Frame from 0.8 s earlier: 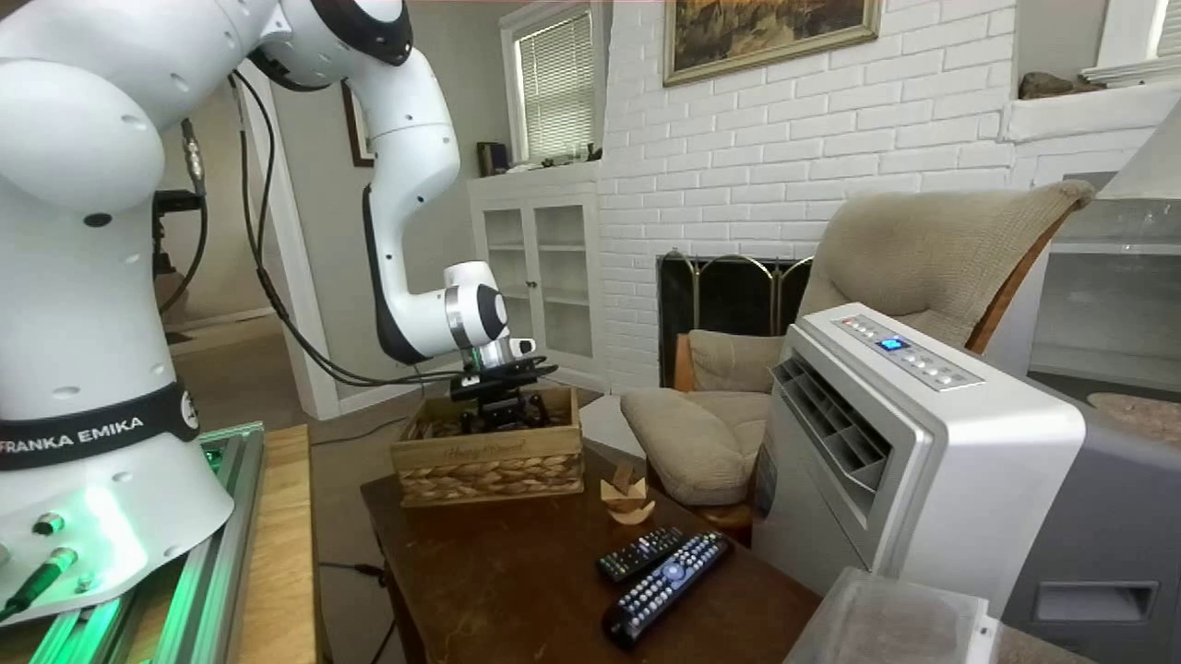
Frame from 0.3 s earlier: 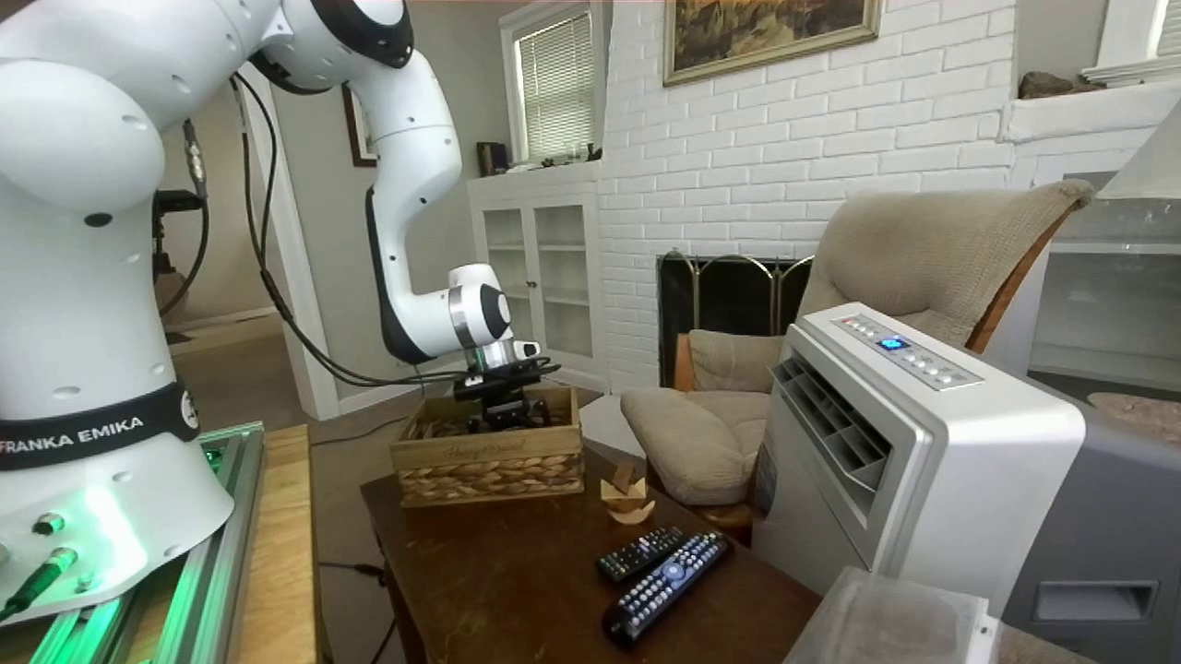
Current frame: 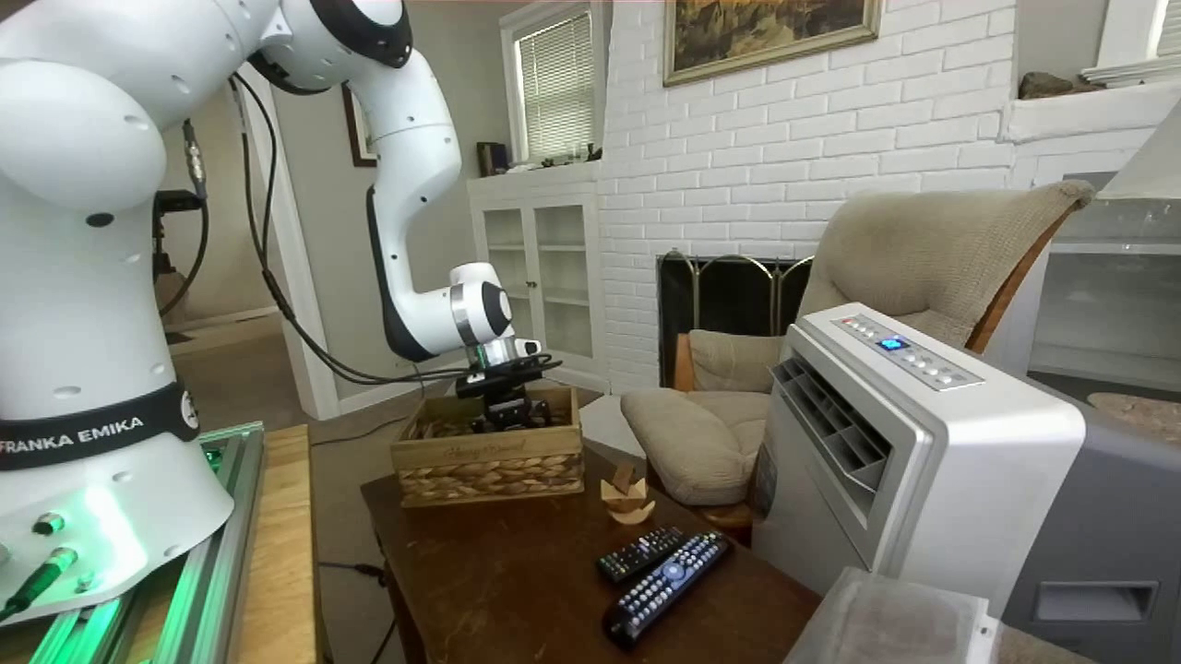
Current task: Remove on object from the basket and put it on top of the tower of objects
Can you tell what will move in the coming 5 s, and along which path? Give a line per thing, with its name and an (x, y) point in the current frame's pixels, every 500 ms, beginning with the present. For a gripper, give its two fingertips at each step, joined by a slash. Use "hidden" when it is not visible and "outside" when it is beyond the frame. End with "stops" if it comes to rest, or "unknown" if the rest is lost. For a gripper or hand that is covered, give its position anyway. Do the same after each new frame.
gripper: (536, 458)/(510, 465) (522, 461)/(519, 462) (524, 435)/(522, 436) (522, 412)/(520, 412) (522, 400)/(496, 405) (516, 359)/(469, 367) (518, 350)/(475, 349) (525, 336)/(486, 330) (535, 324)/(499, 317) stops

